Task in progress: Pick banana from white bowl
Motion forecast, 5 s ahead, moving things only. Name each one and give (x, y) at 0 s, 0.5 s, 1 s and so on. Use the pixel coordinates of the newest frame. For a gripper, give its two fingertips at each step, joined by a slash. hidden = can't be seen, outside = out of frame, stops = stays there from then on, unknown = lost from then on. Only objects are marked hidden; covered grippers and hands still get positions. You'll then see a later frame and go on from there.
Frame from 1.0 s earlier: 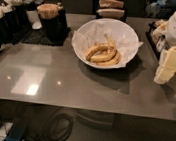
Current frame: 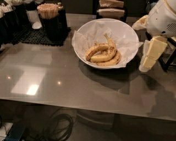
robot gripper: (133, 28)/(143, 70) (124, 28)/(136, 68) (116, 28)/(129, 66) (112, 25)/(123, 60) (107, 25)/(116, 54) (104, 30)/(112, 54) (101, 35)/(108, 55) (98, 40)/(104, 55) (95, 42)/(101, 55) (98, 47)/(105, 60) (100, 50)/(106, 64)

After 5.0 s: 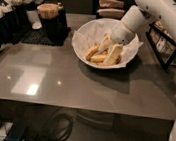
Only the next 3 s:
spotted yellow banana: (107, 53) (107, 53) (107, 54) (107, 53) (111, 51) (116, 46) (120, 42)
robot gripper: (100, 50)/(106, 64) (97, 52)/(103, 65) (97, 55)/(100, 63) (97, 55)/(100, 62) (102, 51)/(105, 58) (108, 45)/(111, 52) (115, 40)/(117, 47)

